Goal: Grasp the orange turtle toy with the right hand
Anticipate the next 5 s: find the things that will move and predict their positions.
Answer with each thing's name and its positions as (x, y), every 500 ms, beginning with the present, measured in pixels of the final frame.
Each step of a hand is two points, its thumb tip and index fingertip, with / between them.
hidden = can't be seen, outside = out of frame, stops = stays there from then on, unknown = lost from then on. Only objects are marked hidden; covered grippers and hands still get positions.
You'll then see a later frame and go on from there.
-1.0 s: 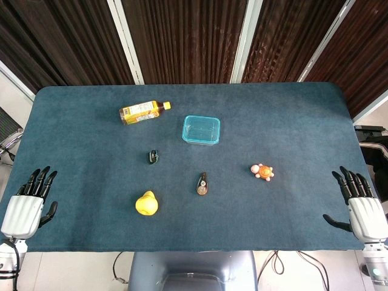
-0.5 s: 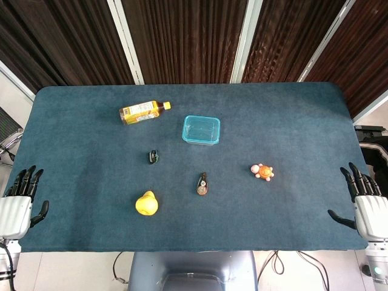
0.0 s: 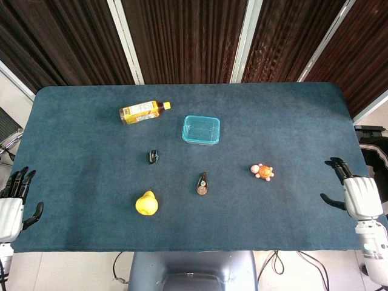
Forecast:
left hand: (41, 203)/(35, 171) (28, 203)/(18, 172) (30, 207)/(21, 175) (29, 209)/(21, 177) (28, 210)/(20, 177) (29, 210)/(21, 178) (30, 210)/(24, 178) (32, 210)/(27, 178) stops
right hand: (321, 195)/(325, 162) (289, 179)/(290, 158) (278, 180)/(278, 161) (268, 178)/(268, 162) (264, 174)/(265, 163) (265, 175)/(266, 166) (265, 180)/(267, 159) (263, 179)/(264, 154) (258, 177)/(259, 163) (261, 175)/(263, 167) (266, 174)/(262, 159)

